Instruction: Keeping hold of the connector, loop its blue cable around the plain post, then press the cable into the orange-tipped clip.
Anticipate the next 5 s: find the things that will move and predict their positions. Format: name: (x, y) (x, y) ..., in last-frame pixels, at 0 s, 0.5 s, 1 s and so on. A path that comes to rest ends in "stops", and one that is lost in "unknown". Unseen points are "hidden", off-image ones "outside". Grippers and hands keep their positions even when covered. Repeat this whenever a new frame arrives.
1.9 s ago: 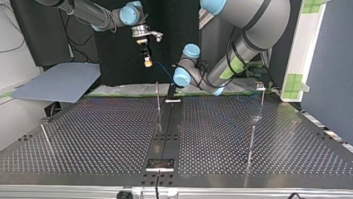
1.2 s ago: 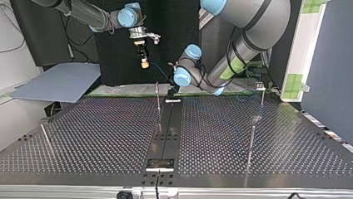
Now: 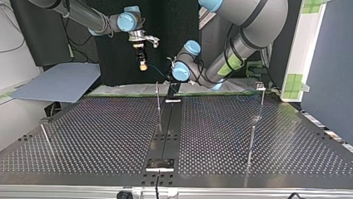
blue cable with connector: (225, 108) (225, 108) (225, 108) (224, 108) (223, 108) (222, 107) (222, 108) (221, 108) (221, 107) (220, 109) (218, 112)
robot's left gripper: (167, 82) (165, 85) (167, 84) (167, 87) (166, 89) (165, 90) (166, 91) (166, 89) (167, 89) (169, 91) (172, 94)
robot's right gripper: (144, 67) (144, 67) (144, 67) (141, 68) (136, 72) (134, 72) (134, 74) (132, 77) (129, 78) (128, 78) (126, 79)

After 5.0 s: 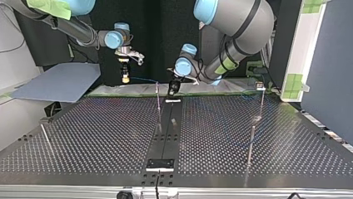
blue cable with connector: (218, 112) (217, 112) (216, 112) (216, 112) (218, 109) (222, 105) (222, 105) (222, 106) (222, 110) (222, 112) (225, 110)
robot's left gripper: (172, 94) (173, 95) (174, 95) (177, 94) (175, 90) (171, 88) (170, 75) (169, 74) (170, 75) (171, 76) (173, 77)
robot's right gripper: (126, 79) (126, 81) (126, 81) (124, 82) (124, 82) (124, 82) (124, 83) (125, 82) (132, 79) (142, 77) (145, 76)

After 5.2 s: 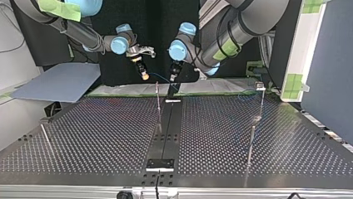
robot's left gripper: (174, 78) (170, 78) (171, 78) (171, 78) (174, 78) (178, 79) (176, 84) (178, 92) (181, 86) (184, 80) (185, 78)
robot's right gripper: (145, 76) (145, 76) (145, 76) (144, 77) (139, 77) (141, 78) (148, 74) (148, 72) (144, 72) (149, 72) (150, 71)

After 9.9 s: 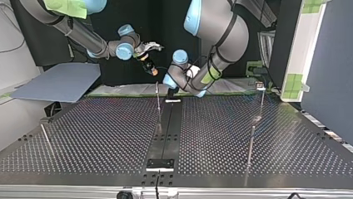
blue cable with connector: (232, 103) (231, 104) (230, 104) (230, 103) (230, 102) (230, 102) (229, 102) (228, 103) (226, 104) (225, 106) (223, 108)
robot's left gripper: (184, 78) (185, 83) (183, 86) (182, 76) (181, 68) (174, 79) (175, 83) (173, 82) (172, 86) (171, 90) (171, 93)
robot's right gripper: (153, 72) (149, 74) (146, 76) (144, 80) (139, 83) (142, 83) (140, 84) (135, 86) (133, 87) (131, 88) (129, 88)

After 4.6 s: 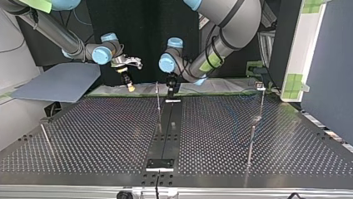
blue cable with connector: (224, 106) (223, 108) (222, 110) stops
robot's left gripper: (171, 90) (171, 94) (174, 98) (176, 103) (176, 105) (178, 106) (175, 103) (178, 97) (168, 86) (162, 81) (162, 81)
robot's right gripper: (131, 88) (129, 88) (127, 92) (127, 94) stops

